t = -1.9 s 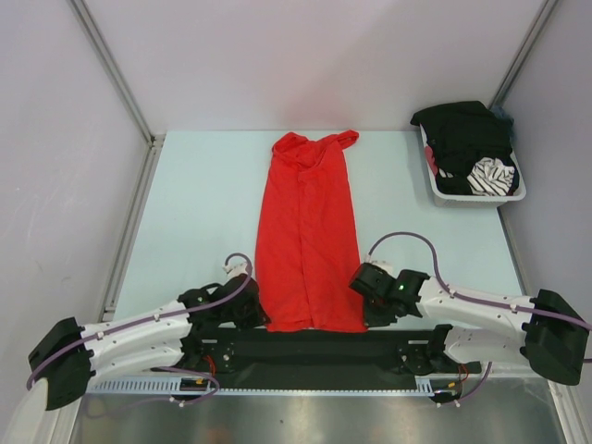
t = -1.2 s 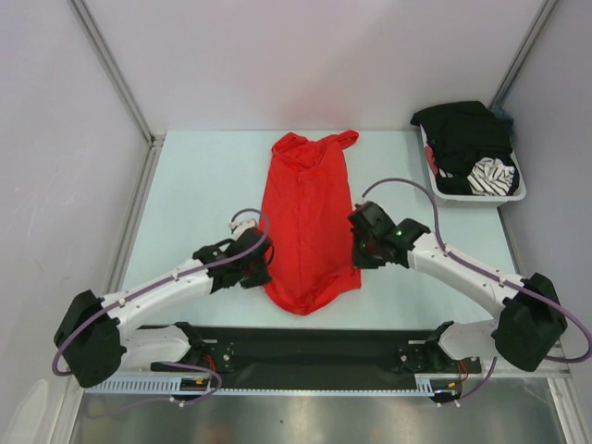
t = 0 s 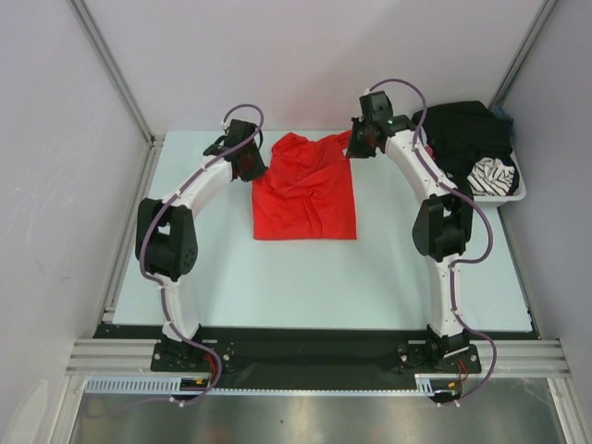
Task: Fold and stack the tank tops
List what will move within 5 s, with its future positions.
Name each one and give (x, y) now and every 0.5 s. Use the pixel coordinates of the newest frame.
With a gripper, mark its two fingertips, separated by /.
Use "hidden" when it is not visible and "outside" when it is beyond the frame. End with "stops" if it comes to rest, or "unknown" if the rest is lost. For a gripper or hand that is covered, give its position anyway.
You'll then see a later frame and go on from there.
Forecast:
red tank top: (306, 190) (308, 188) (307, 187) (307, 187) (307, 187) (307, 187) (311, 192) (317, 209) (319, 230) (317, 237) (317, 237)
robot's left gripper: (263, 175)/(263, 175) (269, 169)/(269, 169) (246, 178)/(269, 166) (244, 216)/(268, 206) (249, 233)/(272, 226) (258, 229)/(268, 226) (261, 211)/(261, 211) (268, 259)/(268, 259) (264, 282)/(264, 282) (241, 290)/(262, 286) (256, 253)/(275, 250)
robot's right gripper: (349, 156)/(349, 156) (354, 155)/(354, 155) (346, 165)/(360, 172) (353, 208)/(364, 213) (342, 229)/(356, 232) (349, 229)/(355, 230) (366, 206)/(366, 206) (381, 257)/(381, 257) (385, 281)/(385, 281) (371, 256)/(388, 260) (323, 215)/(335, 215)

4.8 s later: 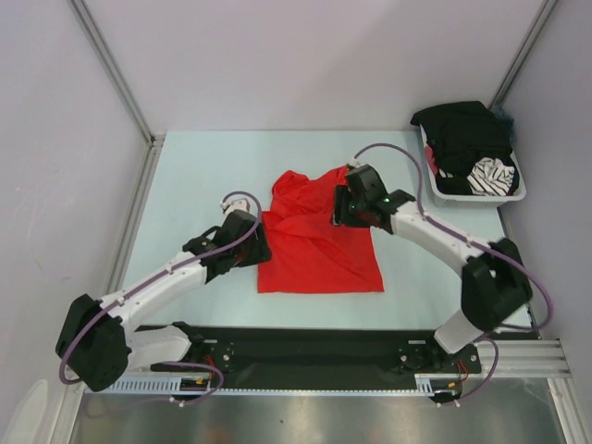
robot's left gripper: (250, 257)/(270, 253) (259, 257)/(276, 254) (263, 271)/(269, 270) (268, 268)/(271, 267) (251, 240)/(267, 236) (263, 178)/(278, 175) (277, 178)/(289, 176) (286, 170)/(299, 169) (288, 164)/(288, 164) (259, 136)/(279, 130) (266, 152)/(285, 147)
robot's right gripper: (332, 221)/(348, 222) (317, 211)/(332, 209) (326, 217)/(326, 217) (330, 210)/(342, 209) (327, 204)/(349, 203) (325, 265)/(344, 262) (327, 272)/(346, 268) stops

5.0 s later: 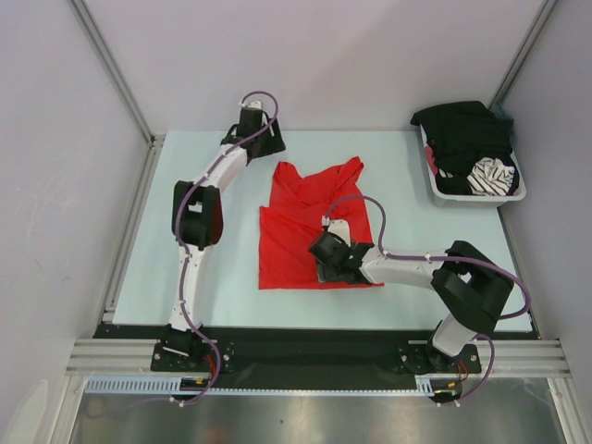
red tank top: (317, 232) (317, 232) (317, 232) (316, 230) (315, 229) (295, 207) (295, 208) (295, 209) (296, 211) (303, 217) (308, 221)
robot's left gripper: (266, 152)/(285, 147) (278, 165)/(290, 161) (281, 171)/(281, 171) (273, 152)/(273, 152) (258, 150)/(281, 142) (258, 115)/(284, 107) (257, 150)/(280, 141) (256, 143)/(278, 134) (238, 150)/(263, 139) (234, 243)/(261, 236) (240, 274)/(257, 269)
robot's right gripper: (324, 275)/(344, 272) (324, 275)/(343, 272) (324, 275)/(343, 272) (324, 275)/(343, 273) (322, 276)/(343, 273) (317, 279)/(340, 275) (322, 276)/(344, 274) (346, 264)/(364, 266) (351, 268)/(351, 268) (360, 278)/(360, 278) (365, 283)/(365, 283)

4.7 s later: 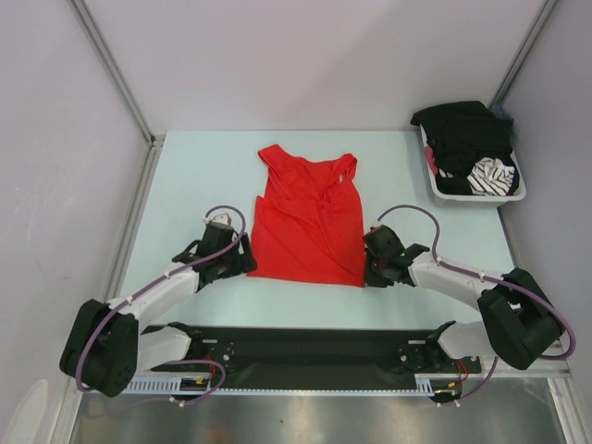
red tank top: (308, 221) (308, 221) (313, 232) (315, 239) (314, 222) (313, 205) (313, 198) (313, 199) (313, 199) (302, 197) (269, 201)
robot's left gripper: (230, 270)/(255, 263) (250, 274)/(257, 272) (259, 287)/(259, 287) (257, 292)/(257, 292) (257, 228)/(257, 228) (256, 181)/(256, 181) (262, 164)/(270, 160) (244, 196)/(267, 184) (256, 212)/(273, 204) (263, 212)/(263, 212) (214, 214)/(214, 214)
robot's right gripper: (364, 283)/(364, 283) (365, 284)/(365, 284) (372, 295)/(372, 295) (382, 291)/(382, 291) (375, 227)/(375, 227) (370, 177)/(370, 177) (363, 163)/(378, 171) (367, 191)/(384, 200) (367, 207)/(378, 212) (365, 211)/(365, 211) (316, 202)/(316, 202)

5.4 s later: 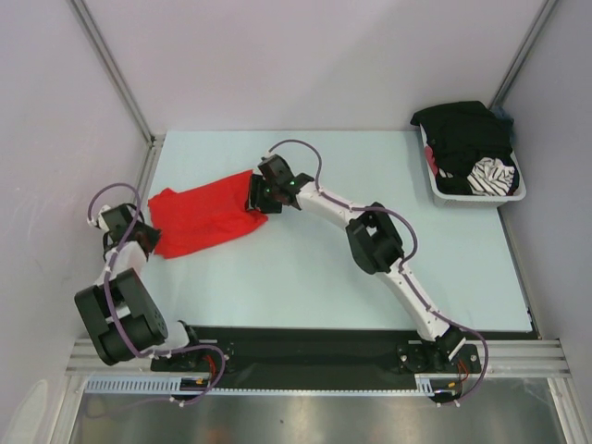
robot's left gripper: (156, 237)/(156, 237) (150, 256)/(155, 247) (148, 252)/(159, 231) (156, 255)/(167, 234) (162, 251)/(175, 231) (148, 239)/(167, 216) (243, 239)/(262, 234) (272, 247)/(285, 246) (256, 203)/(264, 201) (259, 199)/(272, 196) (253, 174)/(270, 173)
robot's right gripper: (248, 209)/(263, 211) (284, 203)/(298, 207) (265, 218)/(278, 220) (264, 221)/(271, 222) (276, 228)/(283, 230) (296, 227)/(310, 230) (346, 228)/(360, 233) (352, 227)/(365, 232) stops

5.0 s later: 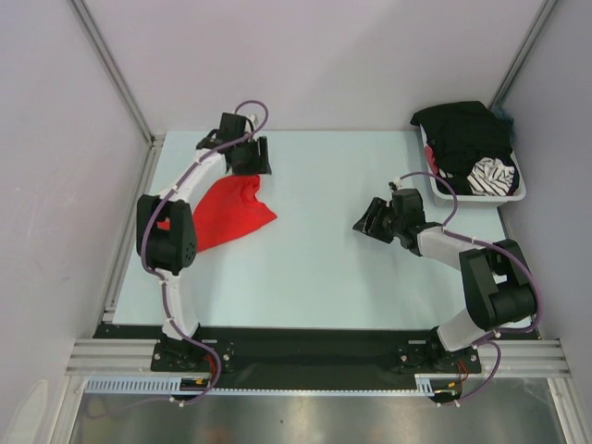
red tank top: (212, 216) (212, 216) (212, 216) (210, 212) (182, 216) (182, 217) (177, 217) (173, 217) stops
black garment: (465, 137) (465, 137) (465, 137) (465, 137) (465, 137) (465, 137) (465, 137) (465, 137) (464, 136) (463, 134) (459, 125)
black-and-white striped garment: (487, 177) (487, 177) (487, 177) (487, 177) (487, 177) (487, 177) (487, 177) (487, 177) (484, 176) (479, 175) (470, 170)
robot's left gripper: (252, 174)/(270, 172) (236, 172)/(253, 174) (240, 187)/(244, 187) (216, 187)/(216, 187) (164, 190)/(164, 190) (161, 185)/(180, 168) (195, 166)/(222, 155) (236, 202)/(265, 199) (252, 224)/(281, 226) stops
robot's right gripper: (355, 226)/(367, 232) (354, 227)/(366, 232) (354, 226)/(366, 232) (354, 227)/(366, 233) (354, 229)/(366, 235) (354, 229)/(365, 235) (354, 232)/(369, 237) (382, 202)/(403, 210) (448, 148)/(469, 165) (458, 151)/(459, 152) (428, 54)/(428, 54)

